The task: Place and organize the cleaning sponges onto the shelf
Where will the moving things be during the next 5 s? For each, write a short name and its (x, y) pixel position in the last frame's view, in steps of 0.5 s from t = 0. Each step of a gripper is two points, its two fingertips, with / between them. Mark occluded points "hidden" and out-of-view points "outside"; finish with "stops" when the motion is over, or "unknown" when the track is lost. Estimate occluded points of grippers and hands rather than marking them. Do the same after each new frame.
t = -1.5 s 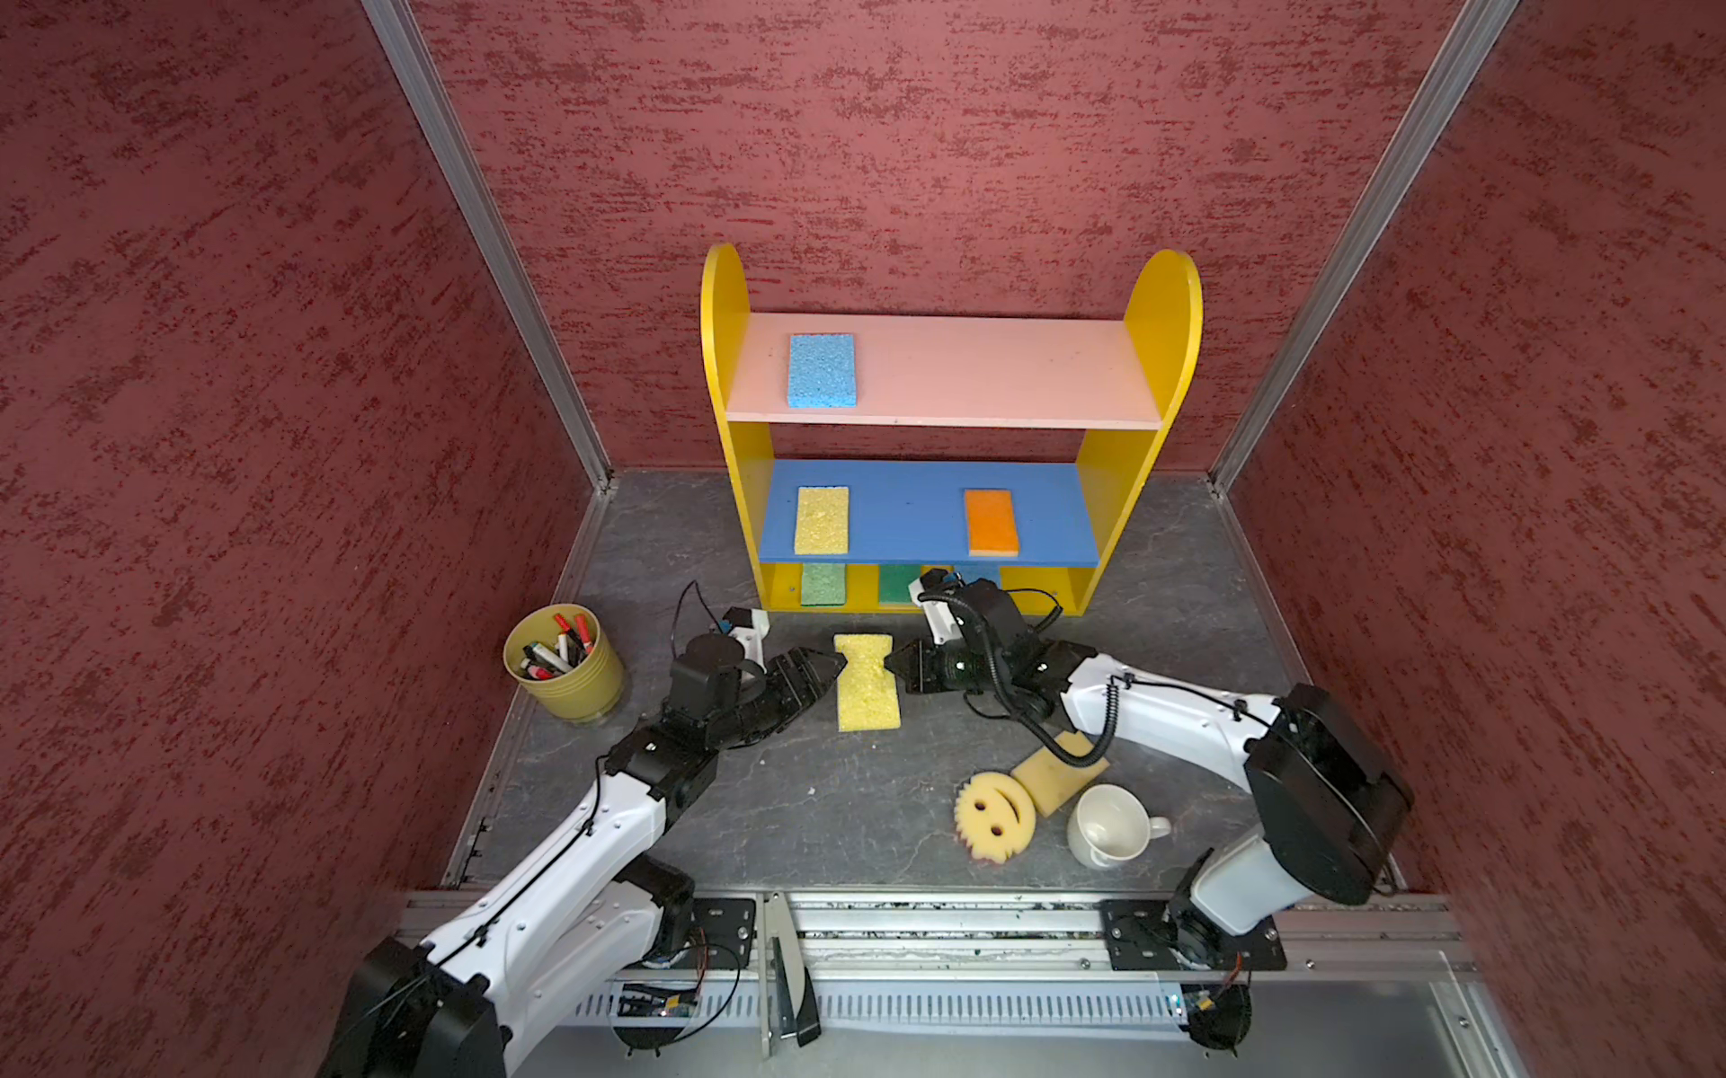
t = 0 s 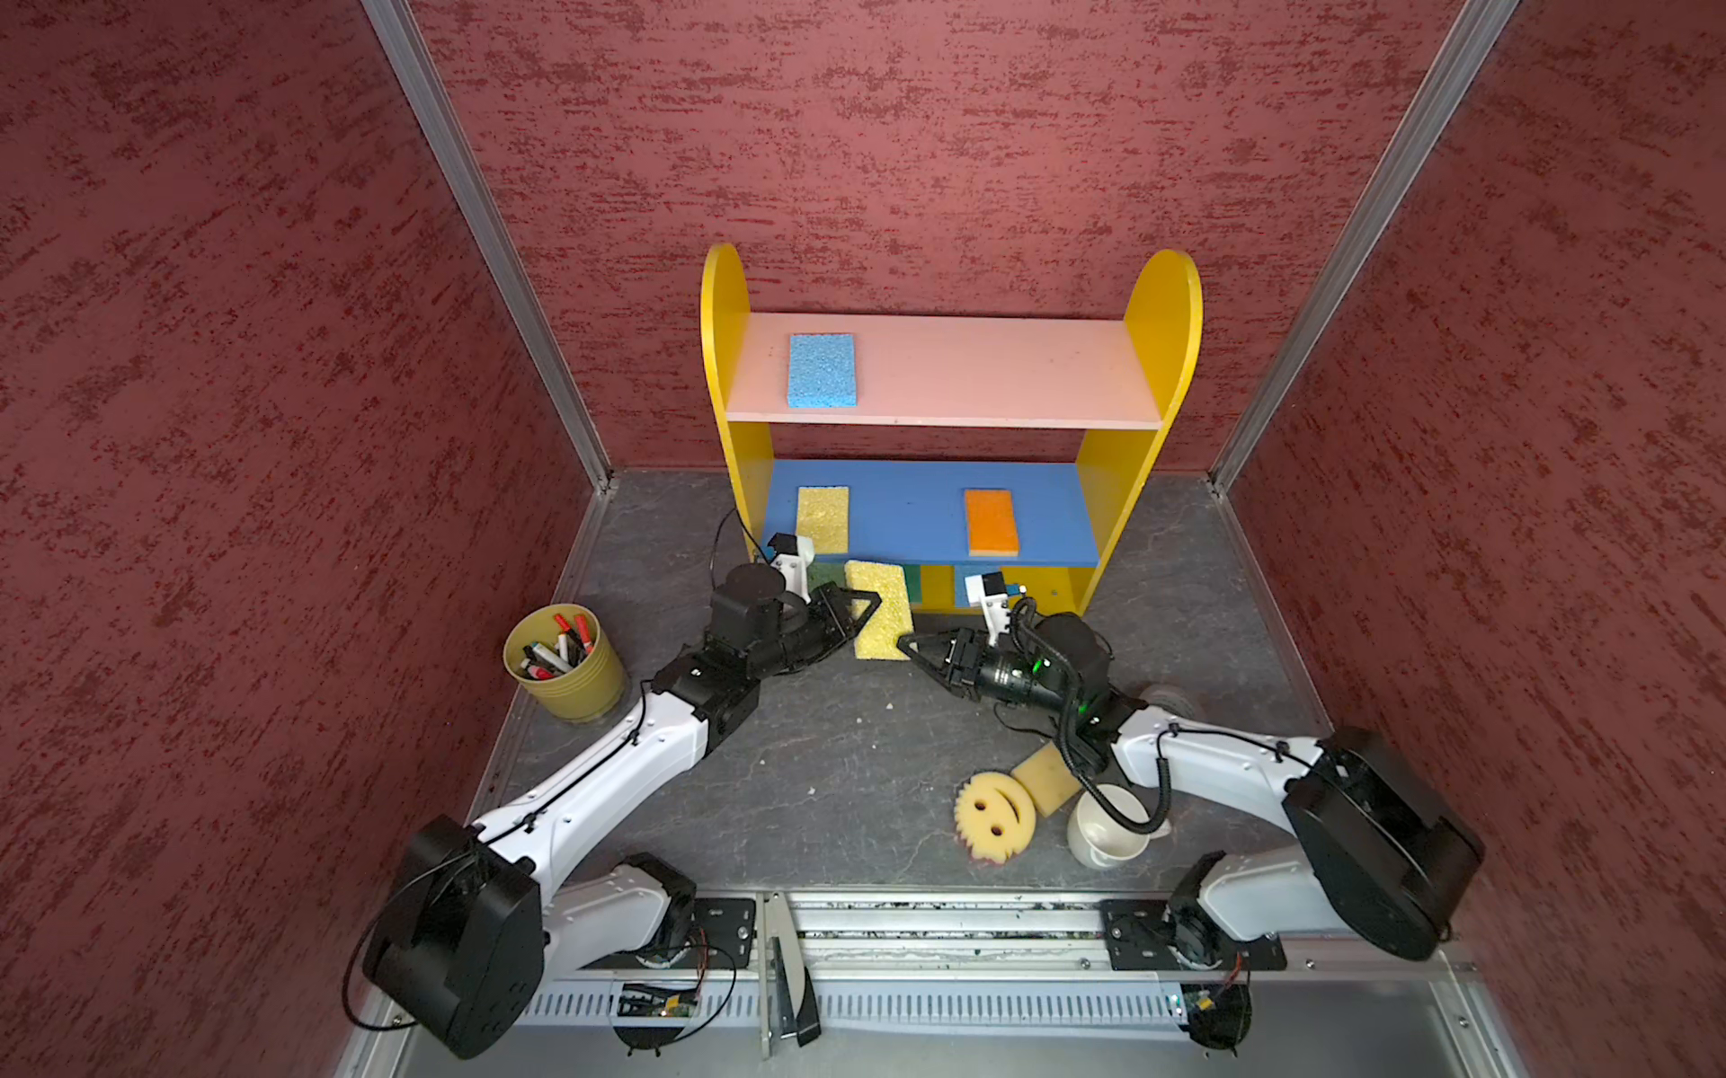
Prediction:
yellow rectangular sponge: (879, 609) (885, 579) (892, 549) (893, 526) stops
robot's left gripper: (877, 602)/(880, 599) (836, 600)/(868, 577) (705, 617)/(753, 589) (687, 633)/(738, 599) stops
robot's right gripper: (897, 643)/(902, 650) (899, 632)/(899, 633) (915, 572)/(915, 572) (910, 551)/(911, 551) (916, 543)/(917, 543) (920, 542)/(921, 543) (915, 538)/(926, 543) (911, 521)/(929, 530) (917, 522)/(932, 527) (886, 516)/(895, 518) (885, 524)/(894, 526)

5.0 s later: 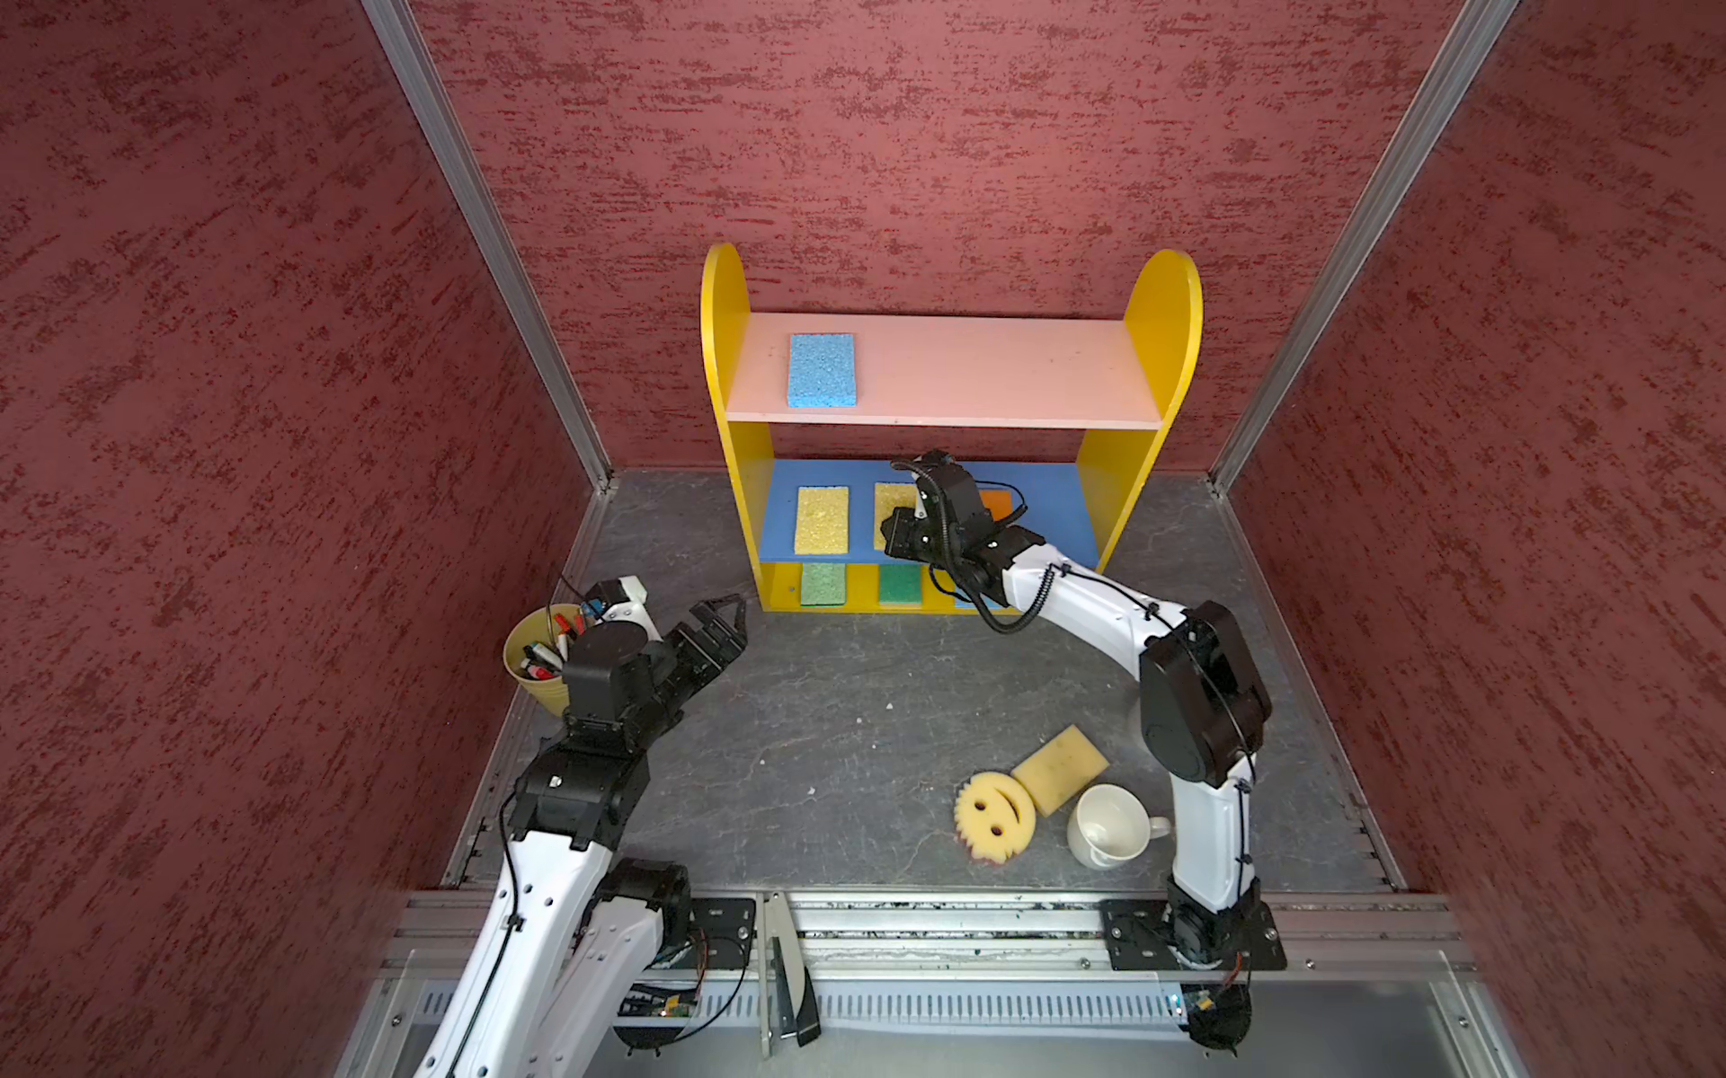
orange and tan sponge: (1060, 768) (1060, 768) (1060, 768) (1060, 768) (1060, 768) (1060, 768) (1060, 768) (1060, 771) (1017, 747) (936, 725) (928, 728)
robot's left gripper: (696, 638)/(741, 600) (698, 637)/(743, 599) (699, 637)/(744, 599) (699, 637)/(744, 599) (708, 637)/(751, 599) (747, 644)/(792, 613) (820, 670)/(871, 651) (871, 701)/(930, 699) (864, 694)/(924, 690) (832, 692)/(890, 680) (800, 699)/(856, 678)
robot's right gripper: (885, 524)/(894, 526) (886, 525)/(894, 527) (888, 527)/(898, 529) (888, 527)/(898, 529) (906, 500)/(918, 502) (960, 603)/(976, 603) (1009, 707)/(1032, 705) (1035, 741)/(1071, 740) (984, 724)/(1013, 725) (909, 695)/(934, 696) (907, 698)/(932, 696)

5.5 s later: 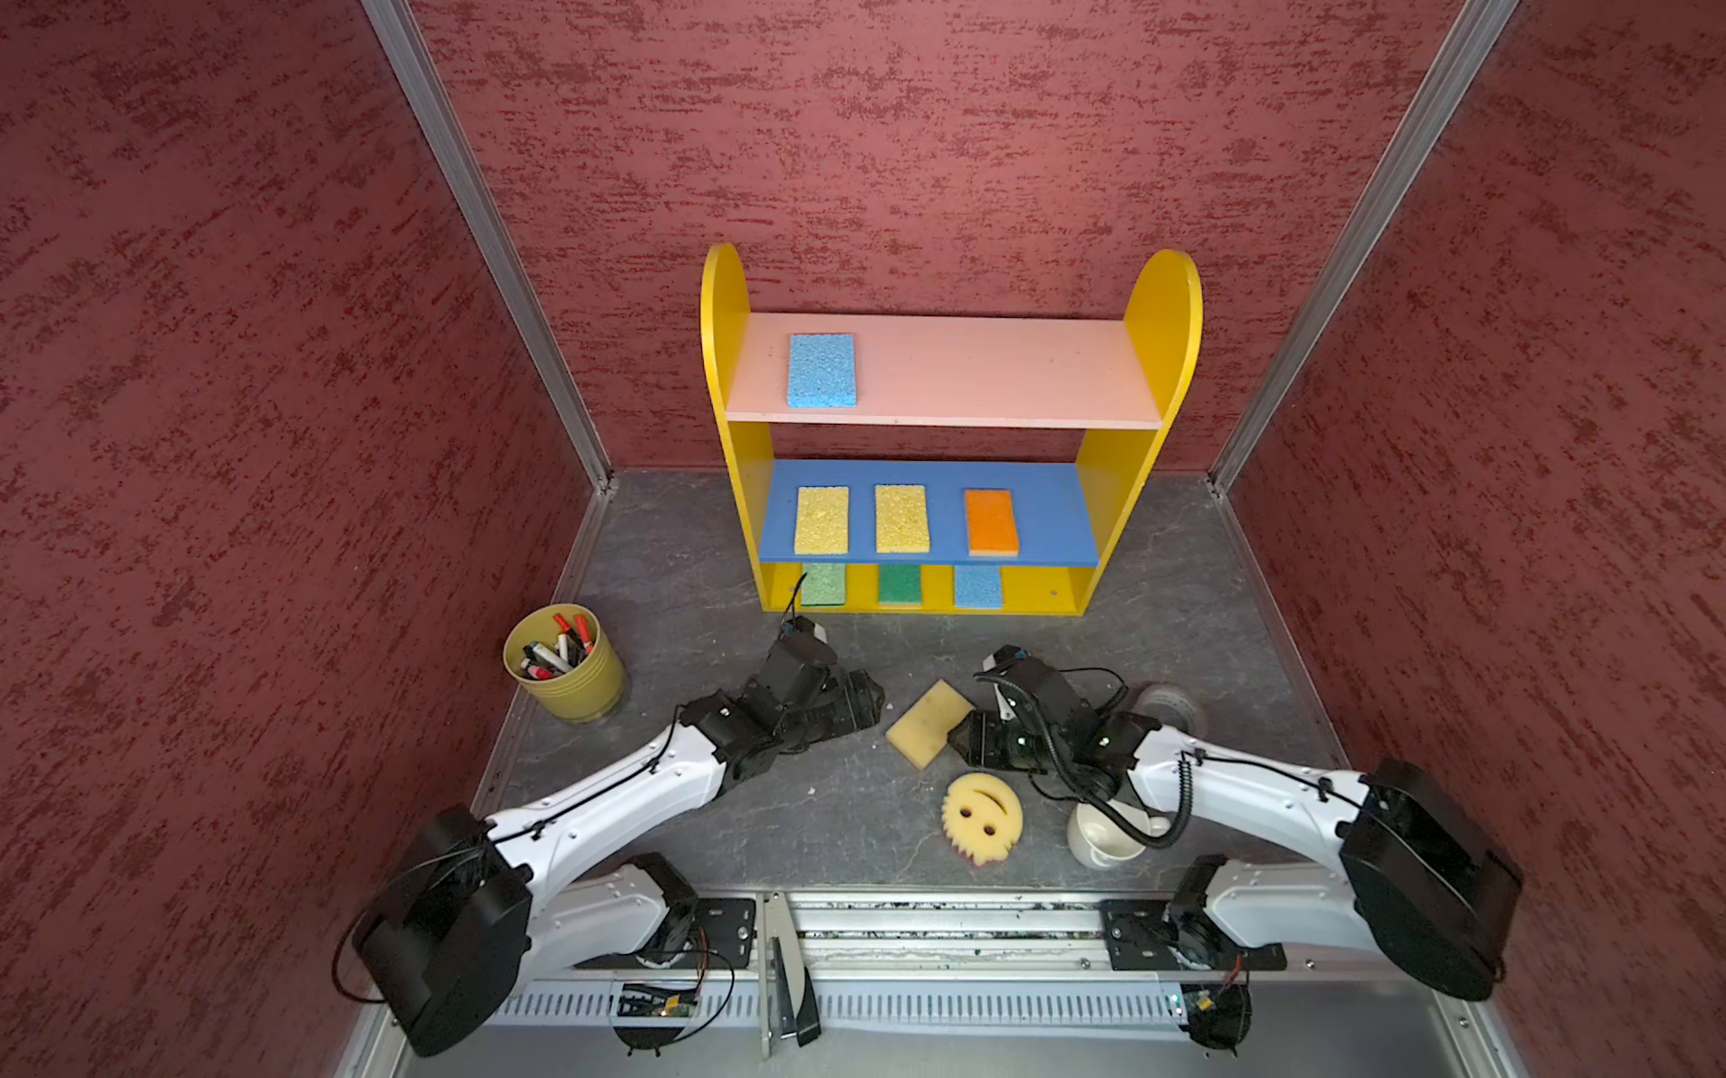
orange and tan sponge: (930, 722) (933, 722) (924, 718) (917, 711) (919, 698) (939, 689) hidden hidden hidden (874, 668) (870, 648)
robot's left gripper: (833, 710)/(883, 695) (865, 734)/(914, 721) (887, 740)/(927, 729) (902, 737)/(940, 726) (900, 716)/(945, 703) (871, 688)/(921, 670) (869, 643)/(922, 618) (880, 670)/(935, 644) (894, 649)/(900, 646) (875, 630)/(879, 629) (868, 599)/(871, 597)
robot's right gripper: (949, 739)/(973, 742) (951, 729)/(976, 736) (920, 709)/(934, 716) (922, 695)/(923, 696) (934, 683)/(934, 683) (959, 680)/(959, 680) (951, 681)/(951, 681) (907, 685)/(907, 685) (878, 689)/(878, 689) (893, 696)/(923, 677) (902, 676)/(916, 670)

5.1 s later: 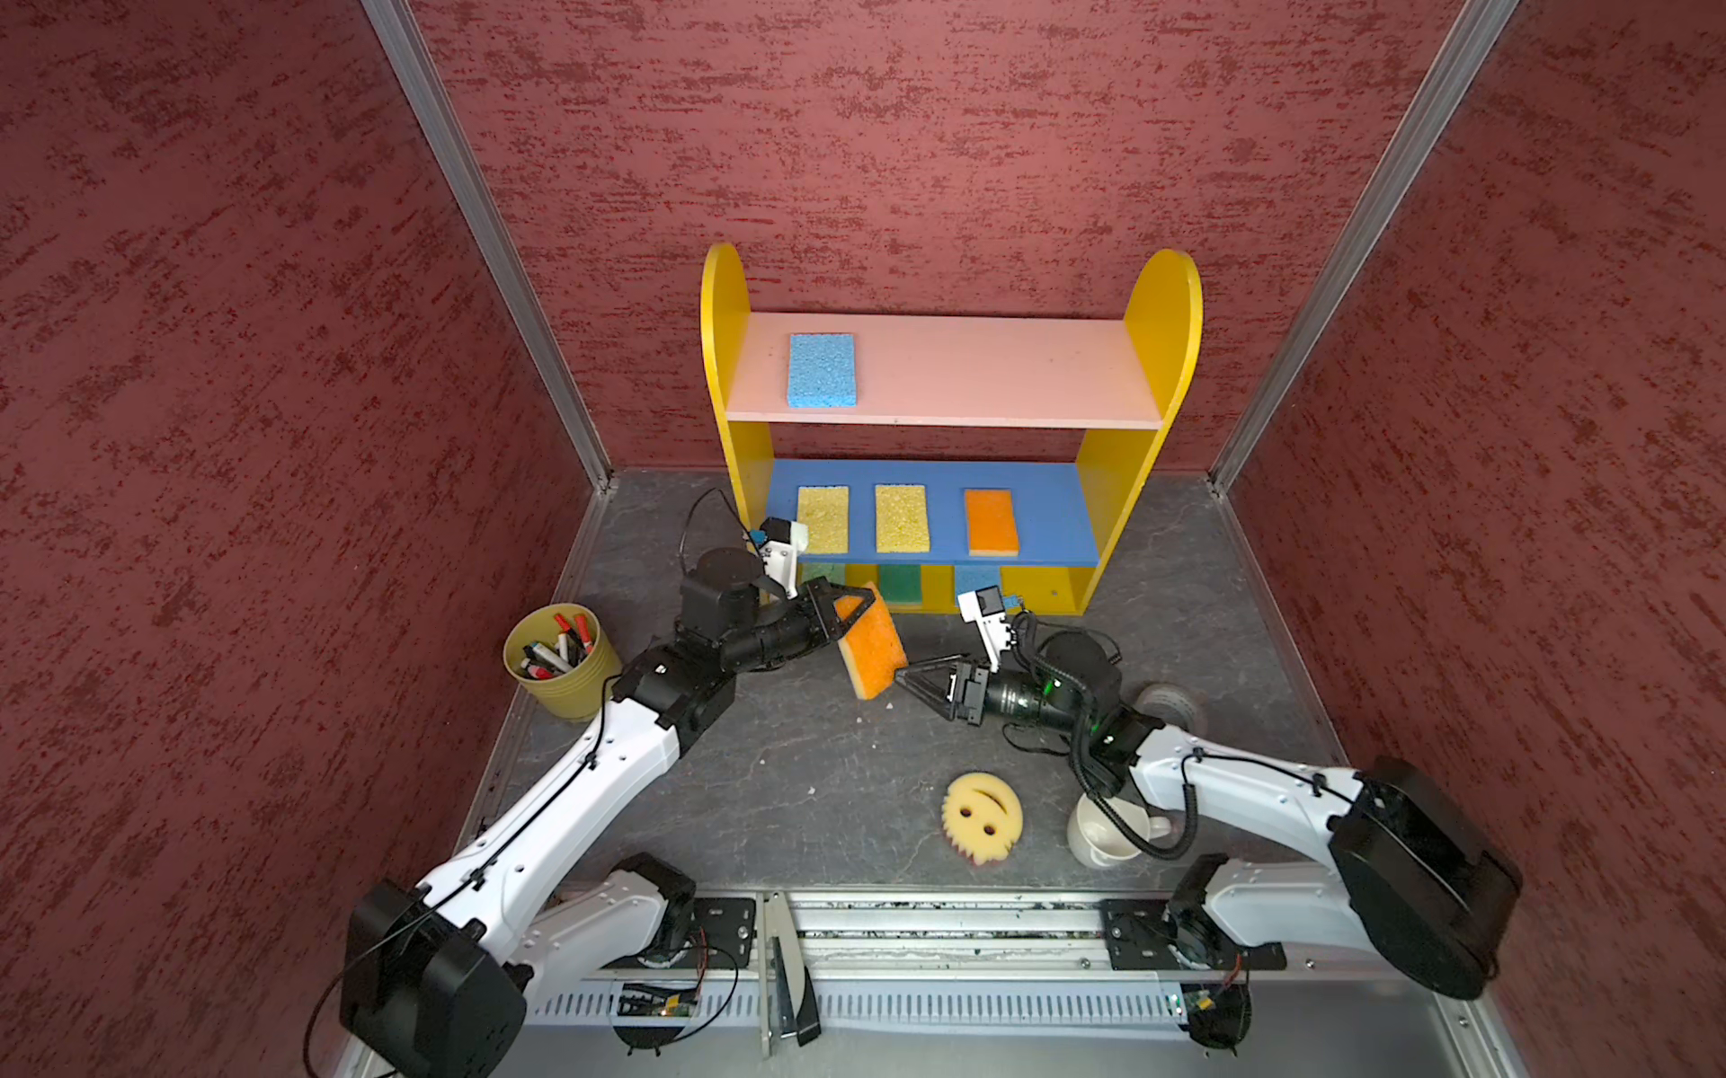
orange and tan sponge: (868, 641) (867, 637) (864, 631) (864, 626) (872, 594) (887, 504) (903, 383) (908, 353) (910, 362) stops
robot's left gripper: (870, 598)/(872, 597) (869, 585)/(871, 583) (862, 586)/(863, 585) (863, 582)/(864, 581) (849, 590)/(868, 569) (760, 578)/(796, 565) (753, 595)/(795, 577) (750, 600)/(794, 580) (753, 600)/(797, 579) (759, 596)/(801, 575) (771, 561)/(805, 544)
robot's right gripper: (894, 676)/(903, 672) (888, 670)/(892, 668) (888, 662)/(890, 663) (889, 657)/(889, 658) (904, 637)/(904, 637) (921, 534)/(921, 534) (943, 391)/(943, 391) (923, 394)/(925, 395) (926, 395)/(933, 402) (954, 395)/(965, 402) (925, 359)/(947, 360)

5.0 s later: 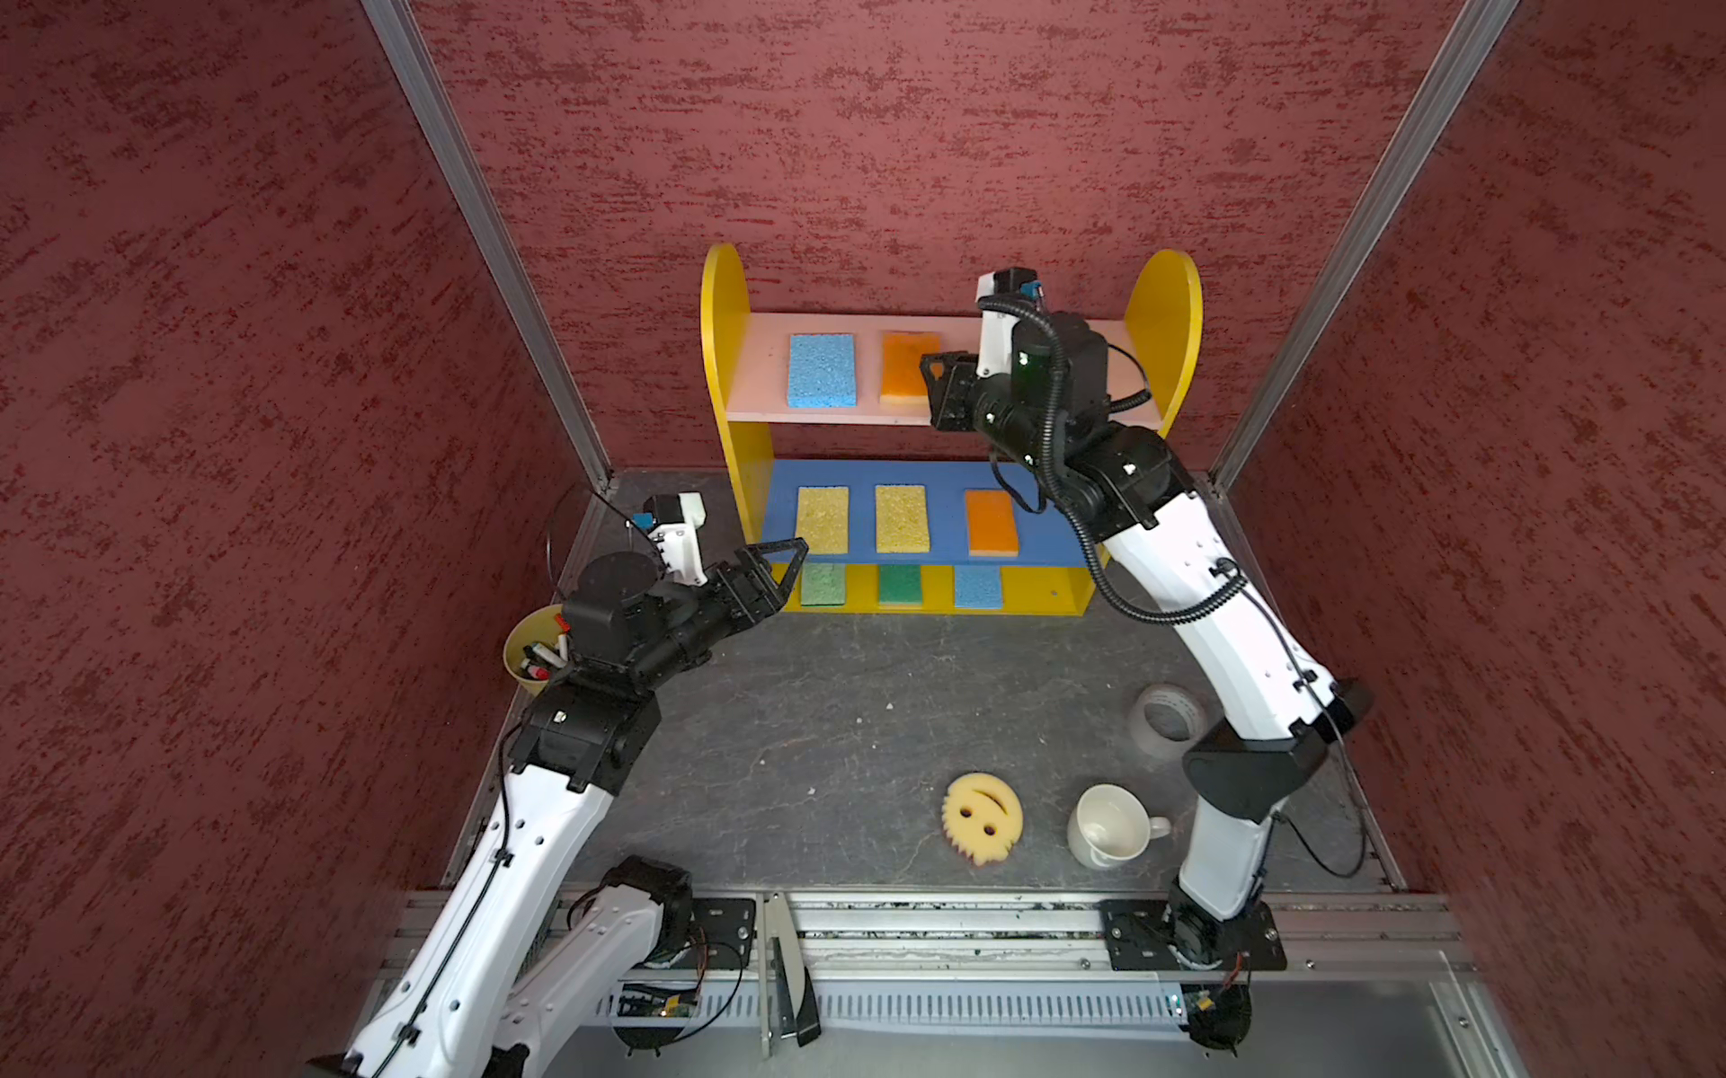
robot's left gripper: (771, 562)/(804, 545) (764, 568)/(800, 551) (759, 574)/(797, 556) (759, 578)/(797, 559) (783, 555)/(801, 546) (891, 481)/(895, 480) (901, 446)/(901, 446) (901, 422)/(902, 422) stops
robot's right gripper: (929, 358)/(950, 360) (921, 378)/(949, 377) (933, 378)/(933, 378) (936, 384)/(936, 384) (938, 382)/(940, 382) (933, 382)/(953, 385) (941, 386)/(962, 388) (951, 392)/(972, 395) stops

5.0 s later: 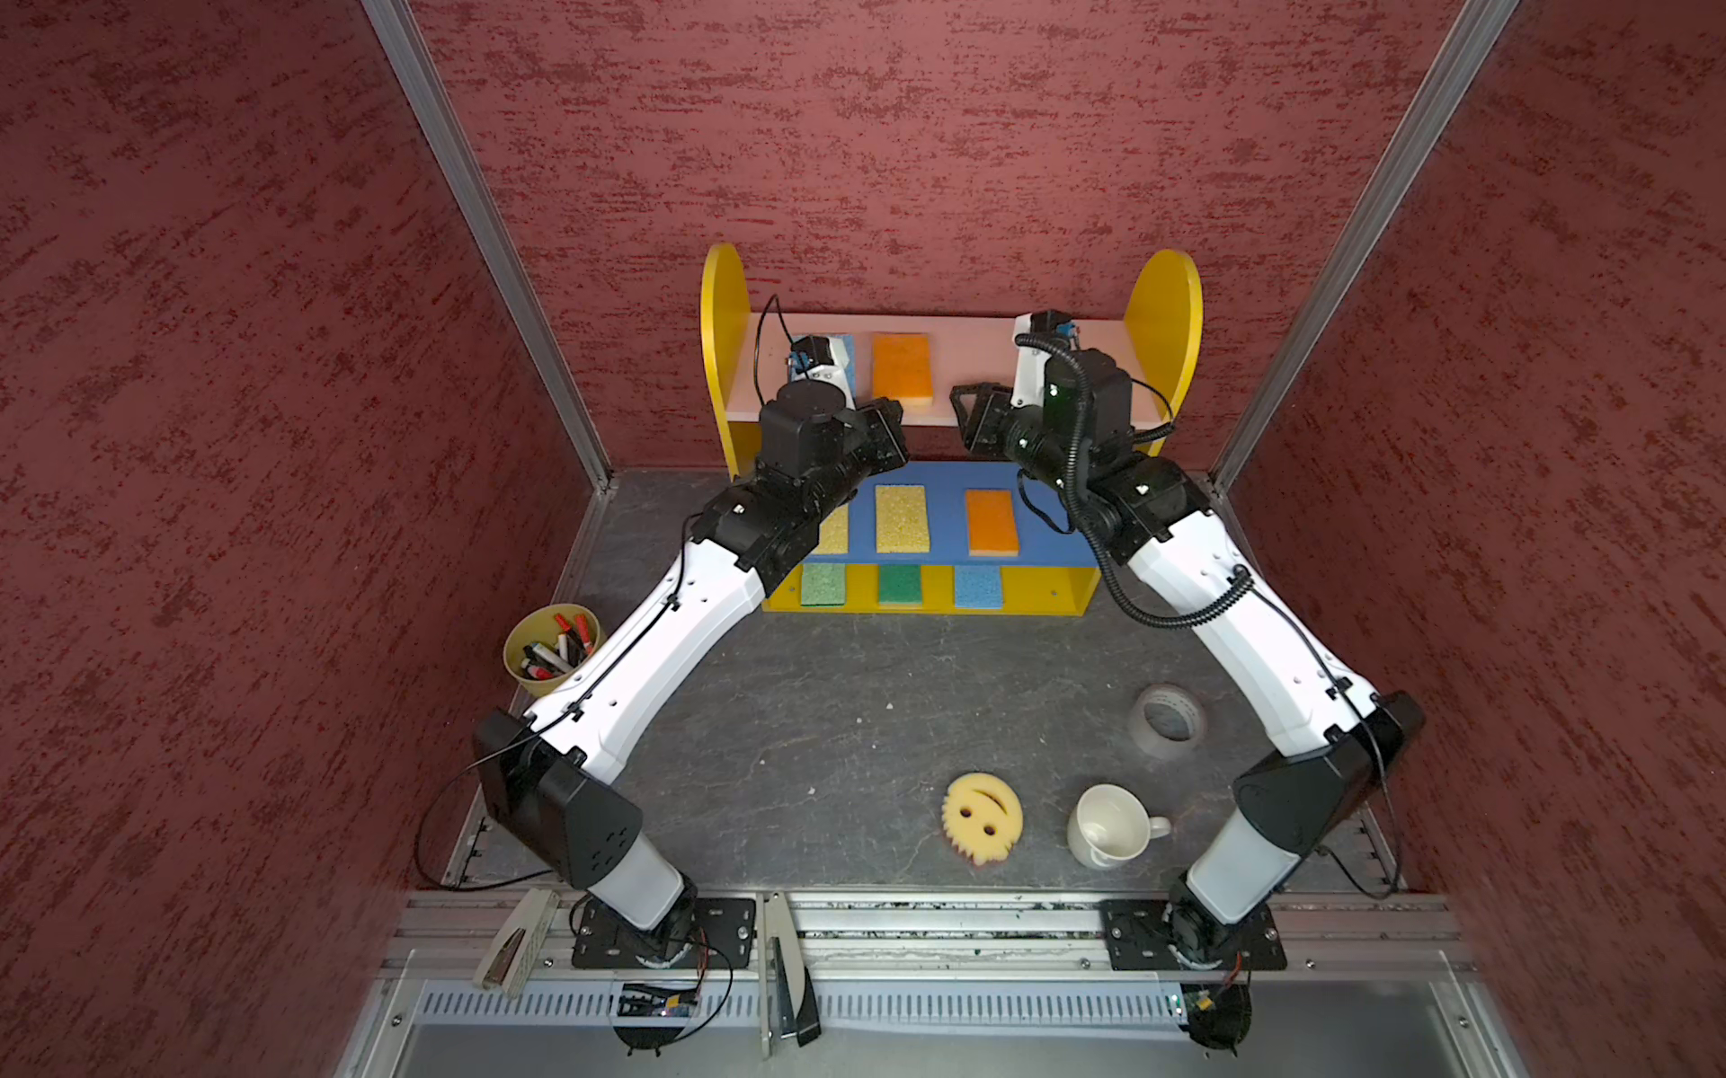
round smiley-face sponge: (982, 817) (982, 817) (982, 817) (981, 817) (979, 819) (913, 789) (875, 726) (885, 688) (896, 651) (896, 620) (886, 601)
robot's left gripper: (899, 407)/(900, 406) (846, 436)/(856, 433) (720, 549)/(779, 532) (705, 603)/(772, 573) (730, 618)/(790, 584) (750, 626)/(807, 593) (780, 640)/(831, 615) (830, 661)/(881, 644) (874, 651)/(893, 643) (878, 632)/(889, 627) (861, 611)/(871, 606)
robot's right gripper: (956, 392)/(977, 395) (987, 426)/(1007, 429) (985, 590)/(1016, 585) (998, 734)/(1031, 724) (980, 808)/(1012, 794) (927, 783)/(941, 778) (888, 704)/(894, 703) (916, 652)/(922, 651) (922, 641)/(927, 641) (930, 630)/(952, 631) (967, 594)/(987, 592)

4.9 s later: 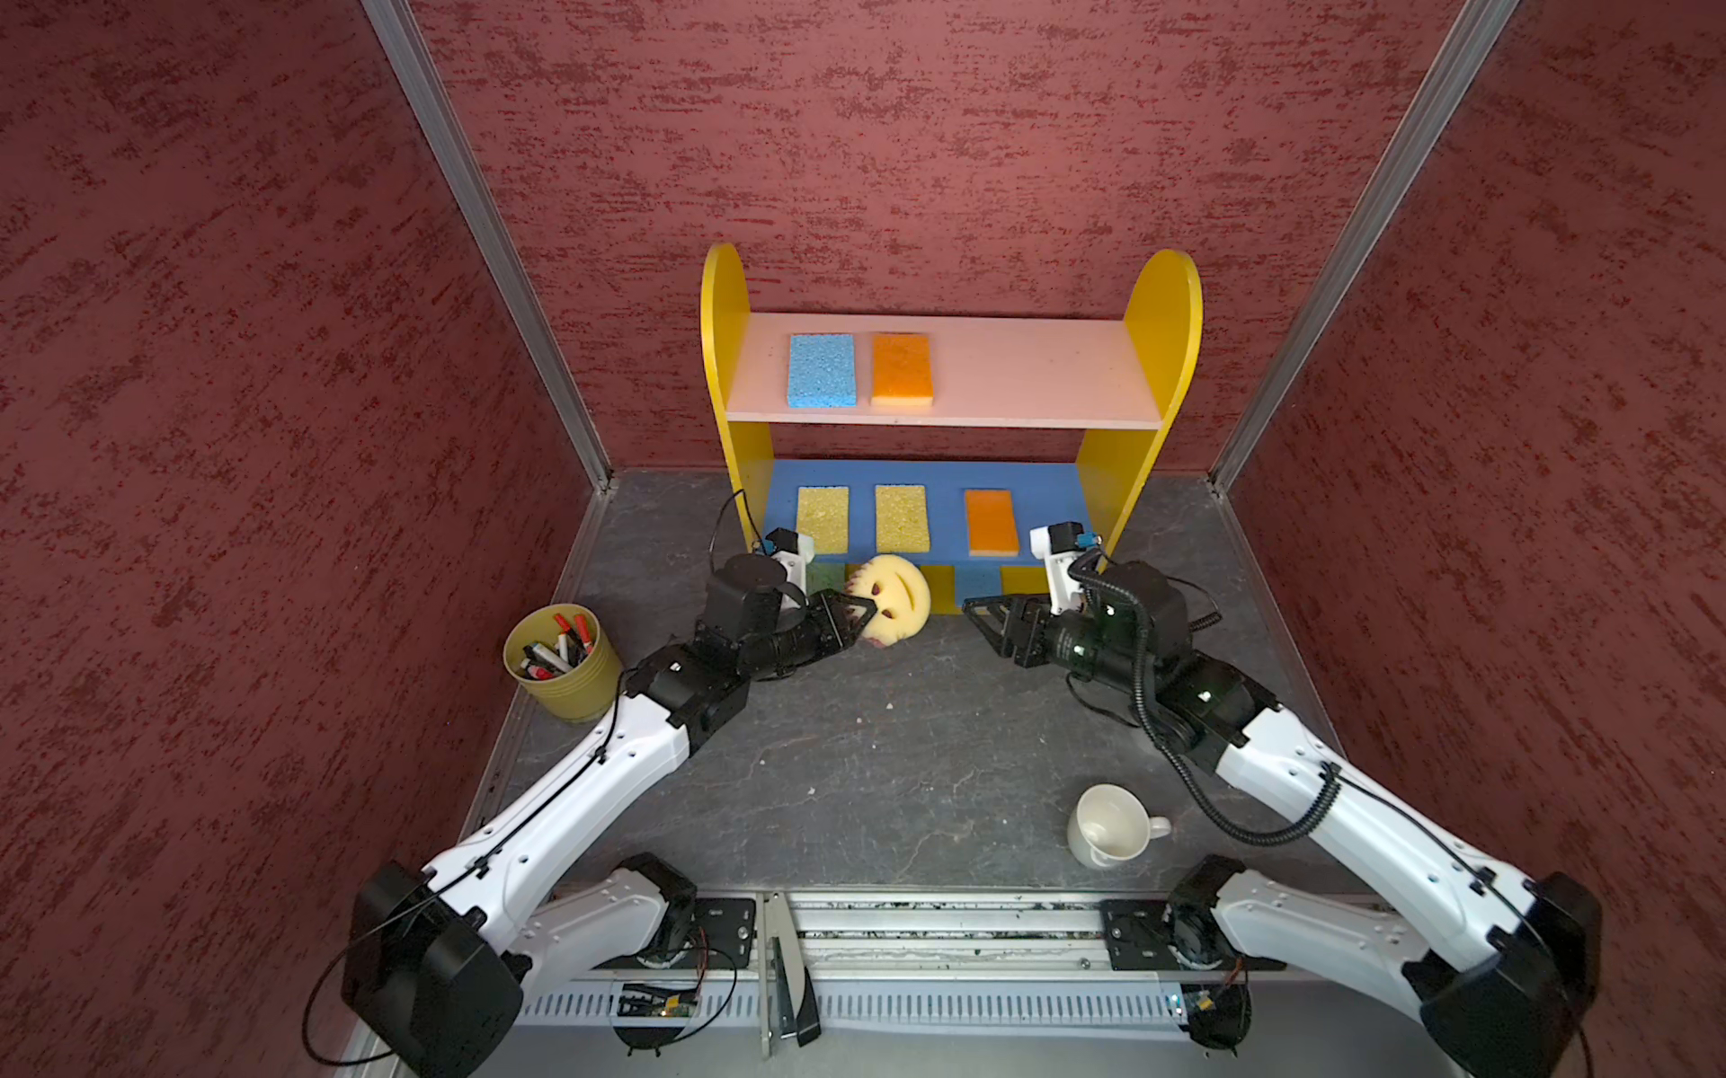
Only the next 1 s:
round smiley-face sponge: (887, 598) (879, 617) (871, 636)
robot's left gripper: (864, 612)/(874, 607) (852, 634)/(862, 629) (849, 646)/(860, 642)
robot's right gripper: (964, 606)/(985, 604) (952, 427)/(972, 425) (911, 384)/(934, 383)

